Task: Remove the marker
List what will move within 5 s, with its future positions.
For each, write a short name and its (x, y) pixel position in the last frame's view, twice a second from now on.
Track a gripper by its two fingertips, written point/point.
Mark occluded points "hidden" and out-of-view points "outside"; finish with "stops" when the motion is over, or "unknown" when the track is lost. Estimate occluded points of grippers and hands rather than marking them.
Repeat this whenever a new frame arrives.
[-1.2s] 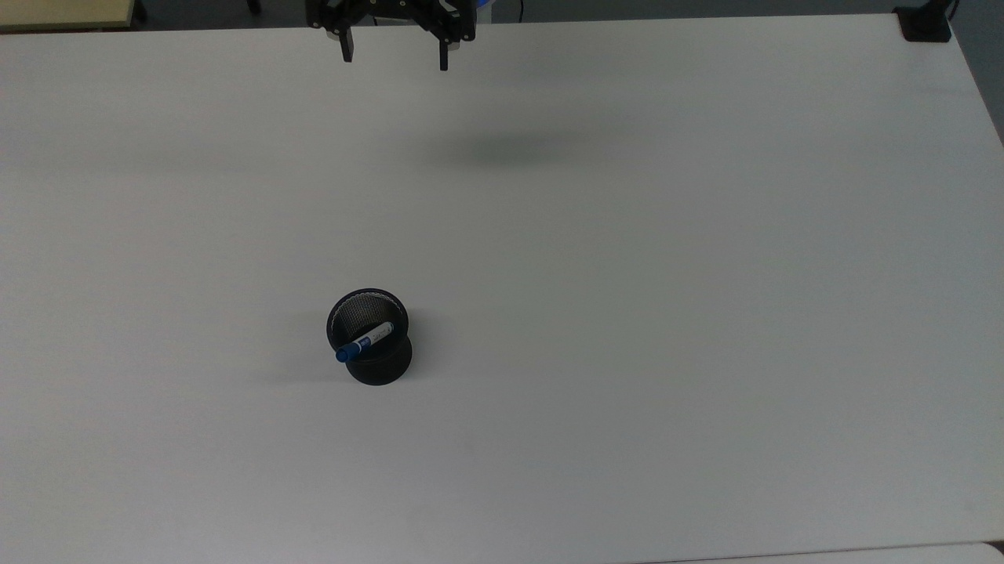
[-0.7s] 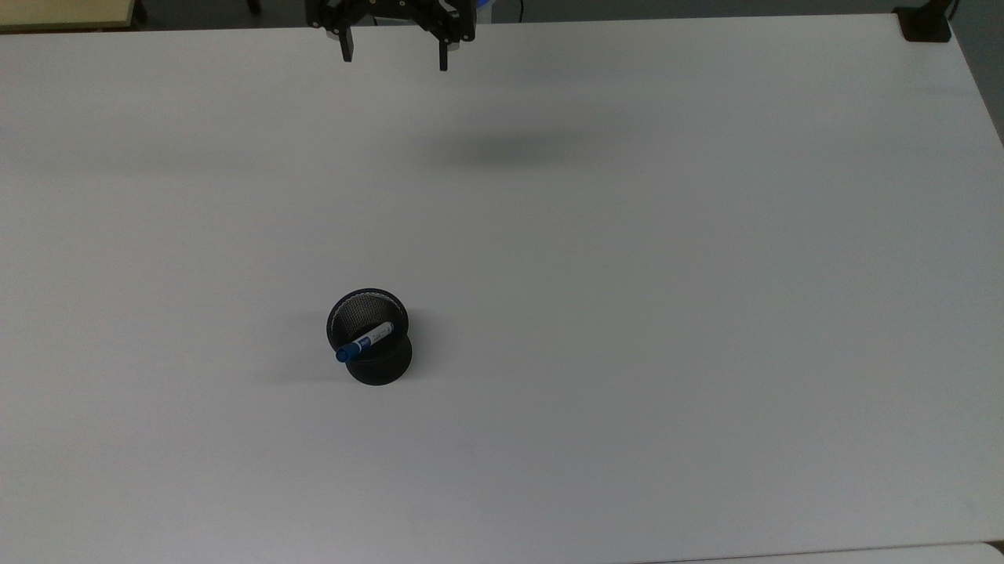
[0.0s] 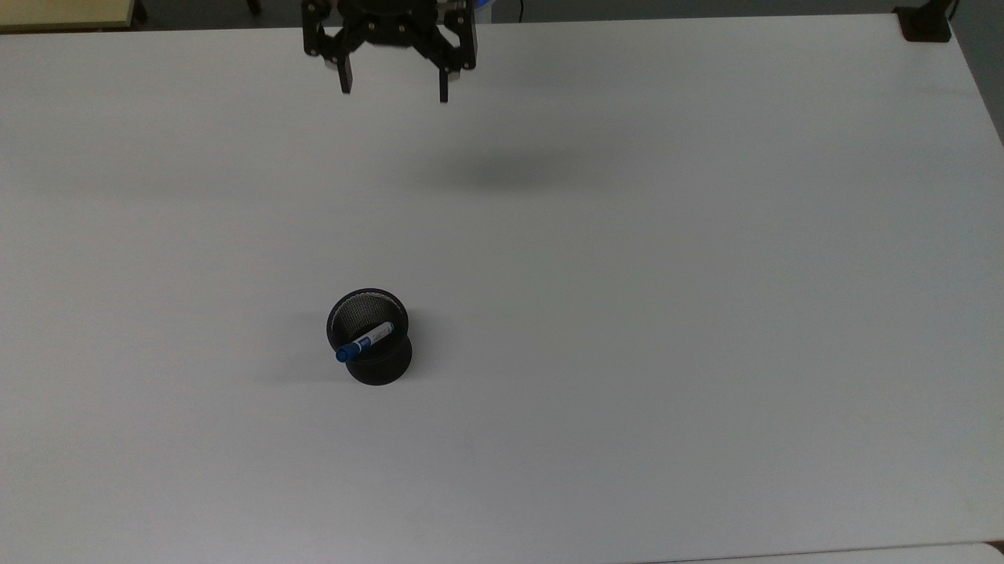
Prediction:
blue and white marker: (366, 342) (366, 342) (366, 342) (366, 342) (366, 342) (363, 340) (353, 331) (361, 302) (433, 280) (488, 289) (493, 306)
gripper: (352, 91)/(440, 99) (355, 194)/(443, 204) (322, 278)/(405, 290) (308, 337)/(376, 348) (329, 364)/(365, 370) (335, 369)/(351, 372) (323, 360)/(339, 363) (316, 319)/(333, 322) (420, 300)/(436, 301) (484, 330)/(499, 330) (488, 344)/(505, 344)

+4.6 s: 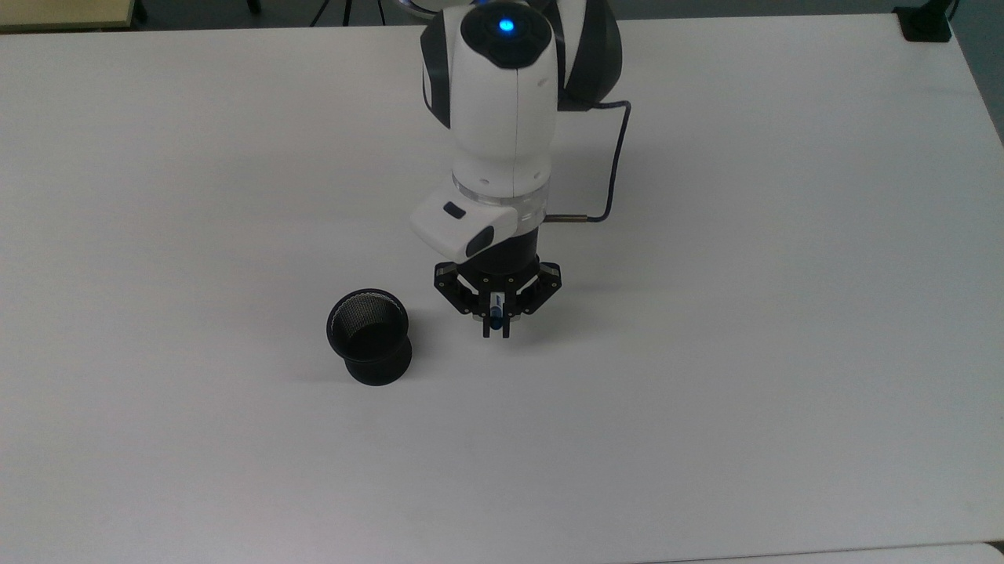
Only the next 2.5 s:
blue and white marker: (496, 291) (492, 309) (482, 312) (489, 312) (484, 312) (480, 312)
gripper: (489, 334)/(504, 334) (483, 347)/(507, 347) (464, 317)/(541, 318) (433, 175)/(516, 188) (397, 75)/(484, 77) (377, 46)/(463, 46)

